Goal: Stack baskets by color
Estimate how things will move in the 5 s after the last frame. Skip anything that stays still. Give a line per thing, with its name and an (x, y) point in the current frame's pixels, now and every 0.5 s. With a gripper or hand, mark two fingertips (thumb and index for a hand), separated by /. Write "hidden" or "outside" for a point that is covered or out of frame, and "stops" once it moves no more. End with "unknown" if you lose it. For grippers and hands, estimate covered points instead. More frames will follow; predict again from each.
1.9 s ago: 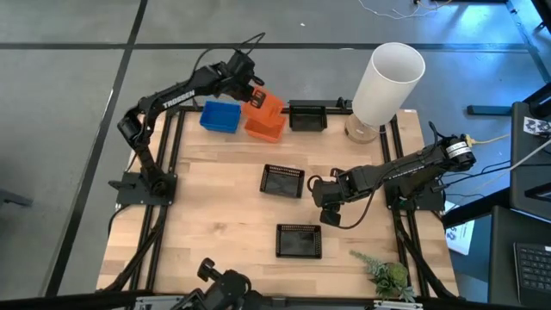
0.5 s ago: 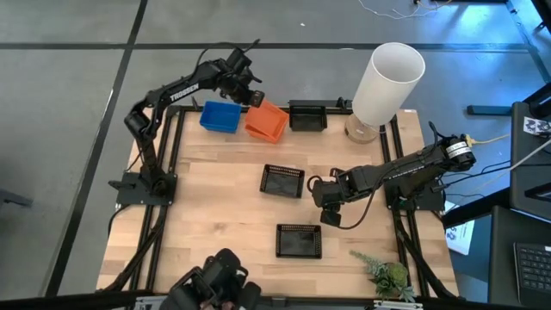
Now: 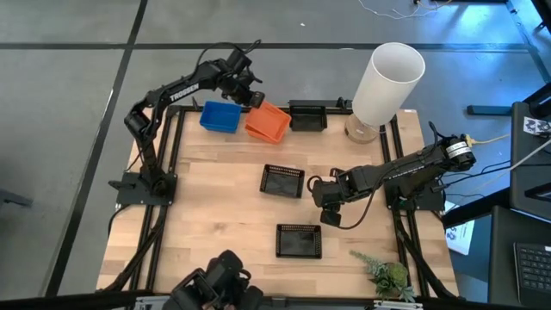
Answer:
robot's left gripper: (256, 105)/(256, 105) (257, 105)/(258, 106) (256, 102)/(259, 103) (253, 103)/(253, 103) (252, 112)/(252, 112) (261, 117)/(261, 117) (275, 149)/(275, 149) (276, 141)/(276, 141) (272, 130)/(272, 130) (252, 147)/(252, 147) (217, 159)/(217, 159)
robot's right gripper: (324, 204)/(325, 197) (324, 204)/(325, 197) (324, 204)/(325, 197) (324, 204)/(325, 197) (324, 204)/(325, 197) (324, 203)/(326, 197) (325, 204)/(327, 198) (326, 204)/(327, 197) (326, 204)/(327, 198) (320, 202)/(321, 196) (298, 186)/(300, 179)

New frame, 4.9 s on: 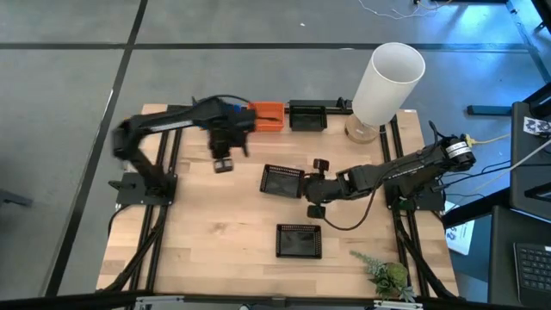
robot's left gripper: (223, 157)/(223, 157) (202, 162)/(202, 162) (199, 158)/(199, 158) (207, 160)/(207, 160) stops
robot's right gripper: (302, 190)/(302, 183) (288, 166)/(289, 160) (286, 172)/(286, 161) (286, 173)/(286, 161) (290, 175)/(291, 164) (287, 172)/(288, 164) (279, 168)/(279, 160) (263, 161)/(263, 153) (277, 168)/(277, 160) (281, 175)/(280, 168) (284, 170)/(284, 169)

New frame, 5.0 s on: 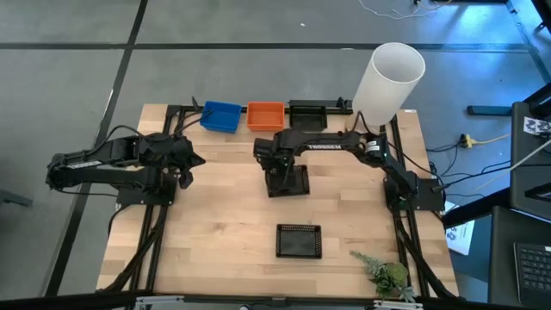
black plastic basket: (288, 181) (293, 133) (305, 101) (307, 108) (309, 111) (309, 113) (309, 115) stops
hand on the right: outside outside (337, 278)/(330, 262) (341, 273)/(333, 257) (343, 273)/(336, 258) (342, 273)/(335, 257) (341, 272)/(333, 256) (342, 271)/(331, 253) (341, 281)/(335, 261) (337, 298)/(339, 281) outside
robot's right gripper: (284, 170)/(284, 169) (291, 118)/(291, 117) (303, 88)/(303, 88) (305, 96)/(305, 96) (306, 101)/(306, 101) (306, 104)/(306, 104) (306, 105)/(306, 104) (306, 108)/(306, 102) (305, 107)/(304, 100) (312, 111)/(315, 105) (308, 113)/(312, 106)

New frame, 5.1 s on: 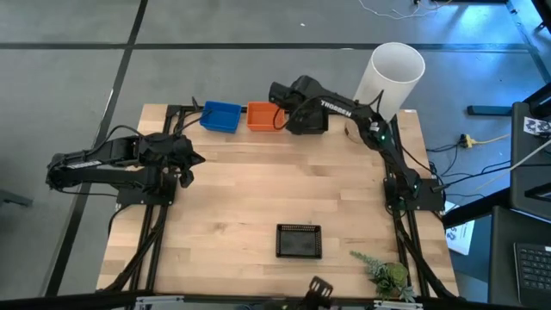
robot's right gripper: (306, 116)/(310, 110) (306, 131)/(311, 124) (315, 148)/(323, 145) (313, 123)/(320, 122) (320, 122)/(327, 122) (326, 119)/(334, 119) (323, 117)/(330, 116) (325, 117)/(326, 117) (321, 110)/(321, 110) (319, 116)/(319, 116) (318, 119)/(322, 118)

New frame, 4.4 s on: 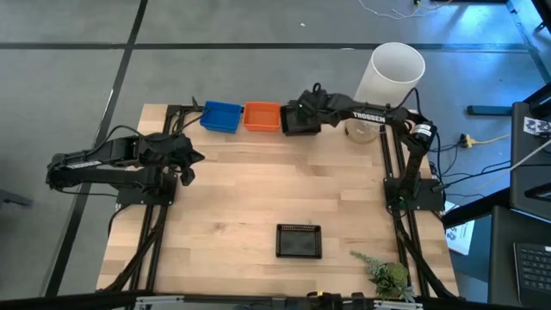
robot's right gripper: (319, 114)/(319, 114) (319, 119)/(321, 118) (316, 117)/(320, 116) (284, 126)/(286, 124) (281, 135)/(281, 135) (287, 127)/(287, 127) (288, 145)/(288, 145) (292, 140)/(292, 140) (293, 132)/(293, 132) (285, 153)/(285, 153) (322, 179)/(322, 178)

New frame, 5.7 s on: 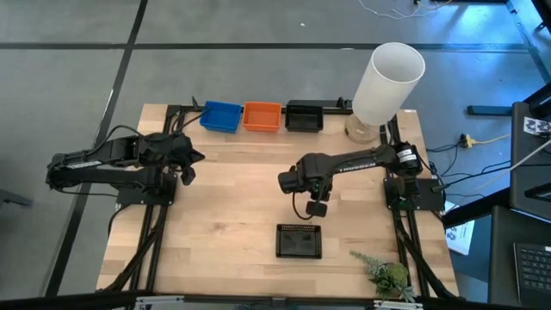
black plastic basket: (299, 241) (299, 241) (299, 241) (298, 228) (297, 205) (294, 148) (298, 108) (305, 111) (306, 116) (304, 117) (302, 119)
robot's right gripper: (324, 195)/(325, 191) (304, 219)/(304, 212) (296, 230)/(295, 222) (297, 231)/(297, 224) (299, 217)/(299, 217) (288, 130)/(288, 130) (300, 90)/(300, 90) (307, 100)/(307, 100) (307, 103)/(307, 102) (310, 103)/(310, 96) (305, 125)/(307, 119)

